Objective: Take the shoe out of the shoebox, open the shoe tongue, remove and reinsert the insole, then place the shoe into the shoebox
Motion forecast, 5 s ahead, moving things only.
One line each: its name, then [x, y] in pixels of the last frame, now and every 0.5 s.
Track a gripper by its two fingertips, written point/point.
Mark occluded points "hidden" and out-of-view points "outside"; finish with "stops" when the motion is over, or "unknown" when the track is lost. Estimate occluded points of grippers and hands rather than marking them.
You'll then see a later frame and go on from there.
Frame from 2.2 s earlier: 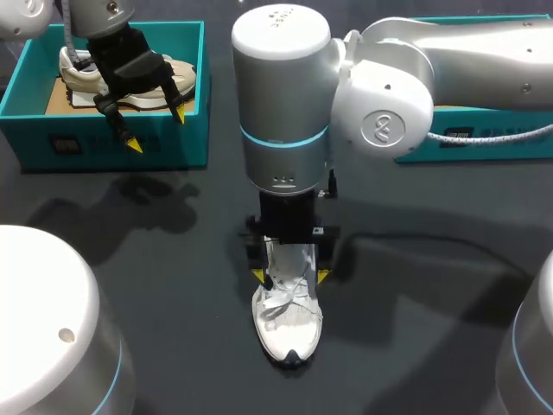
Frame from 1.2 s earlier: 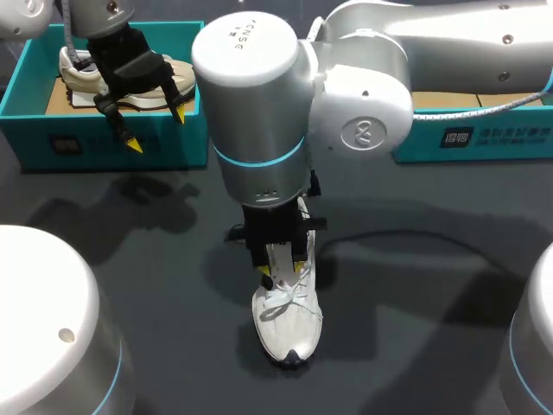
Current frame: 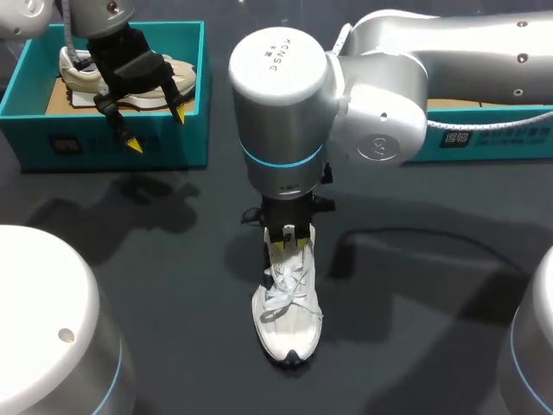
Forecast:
white sneaker: [288, 282] [288, 282] [288, 282] [288, 282] [288, 282] [288, 282] [288, 282] [288, 282] [288, 282] [287, 279] [283, 268]
robot's right gripper: [283, 245]/[294, 244] [283, 240]/[295, 238] [281, 239]/[293, 236] [279, 231]/[303, 217] [272, 225]/[298, 185] [290, 213]/[292, 170] [288, 209]/[288, 169] [289, 217]/[289, 179] [286, 221]/[287, 191] [283, 221]/[284, 203] [287, 215]/[287, 209]

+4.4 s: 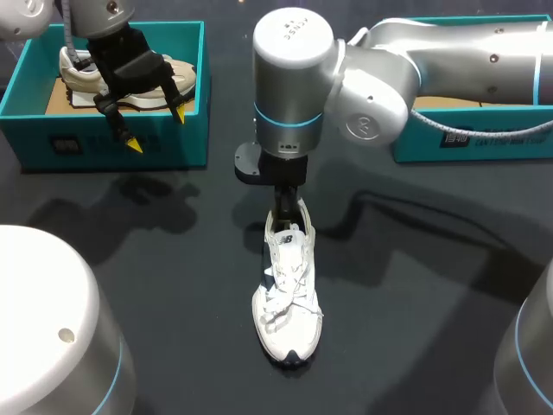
white sneaker: [288, 282] [284, 270] [297, 248] [323, 223] [349, 206] [434, 139] [506, 89] [541, 66] [545, 56] [547, 50] [534, 44]
robot's right gripper: [284, 222]/[284, 199] [285, 217]/[285, 212] [312, 175]/[311, 168] [326, 144]/[325, 138] [342, 129]/[341, 123] [414, 57]/[411, 51] [489, 26]/[486, 20] [524, 7]/[521, 1] [526, 3]/outside outside outside

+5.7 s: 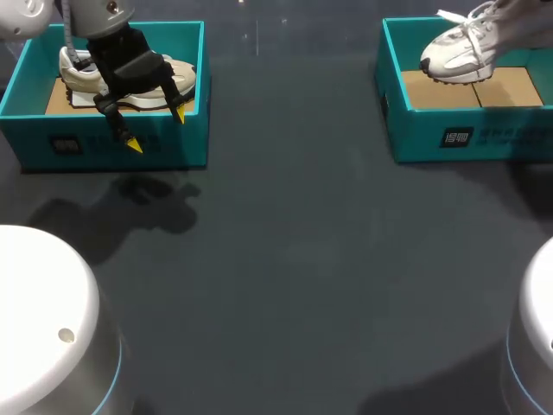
white sneaker: [499, 36] [497, 35] [496, 42] [496, 50] [493, 63] [489, 77] [488, 79] [484, 88] [483, 98] [481, 104] [480, 107]
robot's right gripper: outside outside outside outside outside outside outside outside outside [546, 101]/[551, 98] [542, 108]/[548, 106]

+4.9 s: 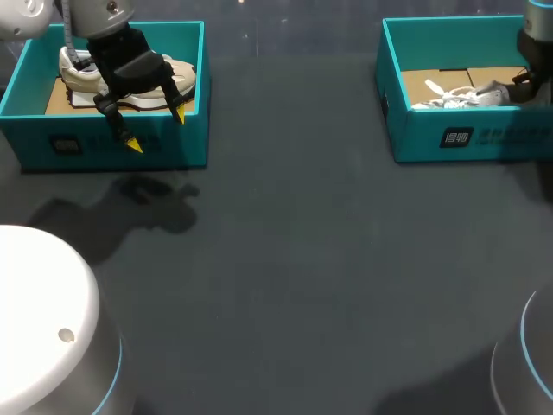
robot's left gripper: [176, 124]/[140, 151] [176, 124]/[140, 151] [176, 124]/[140, 151] [176, 124]/[140, 151] [176, 124]/[140, 151] [176, 124]/[140, 151] [176, 123]/[139, 149] [130, 87]/[86, 104] [114, 68]/[69, 79] [81, 56]/[36, 58] [82, 45]/[38, 46]
robot's right gripper: [542, 107]/[548, 105] [538, 109]/[550, 105] [531, 113]/outside [525, 88]/outside [523, 63]/outside [527, 56]/outside stops

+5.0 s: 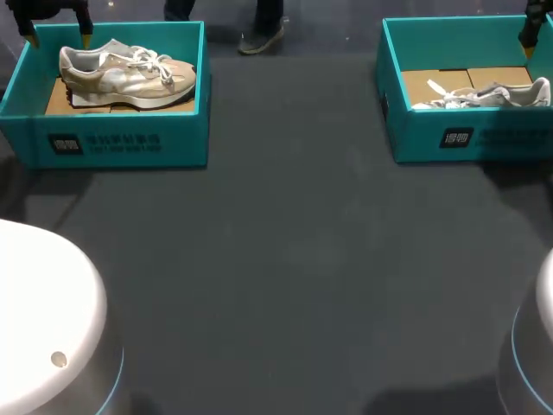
beige sneaker: [126, 77] [126, 77] [126, 77] [126, 77] [126, 77] [126, 77] [126, 77] [124, 71] [120, 56] [116, 34] [111, 8]
robot's left gripper: [82, 45]/[38, 46] [82, 45]/[40, 46] [84, 48]/[43, 48] [78, 61]/[42, 59] [81, 70]/[48, 69] [82, 76]/[55, 74] [79, 78]/[55, 77] [70, 80]/[63, 79] [63, 70]/[56, 70] [50, 38]/[43, 37] [40, 10]/[32, 9]

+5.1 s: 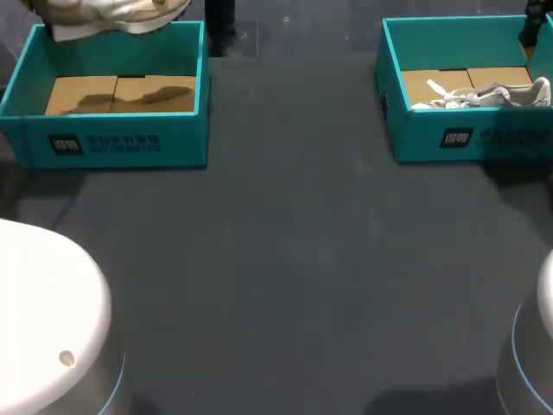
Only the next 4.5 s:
beige sneaker: [111, 3] [116, 5] [122, 8] [142, 45] [173, 96] [208, 141] [238, 181] [253, 197] [286, 220] [298, 251]
robot's left gripper: [40, 7]/[32, 7] outside [35, 3]/[26, 2] [61, 60]/[51, 59] [62, 78]/[52, 77] [110, 138]/[100, 137] [144, 173]/[135, 172] [162, 197]/[152, 195] [200, 223]/[191, 222] [213, 245]/[205, 243]

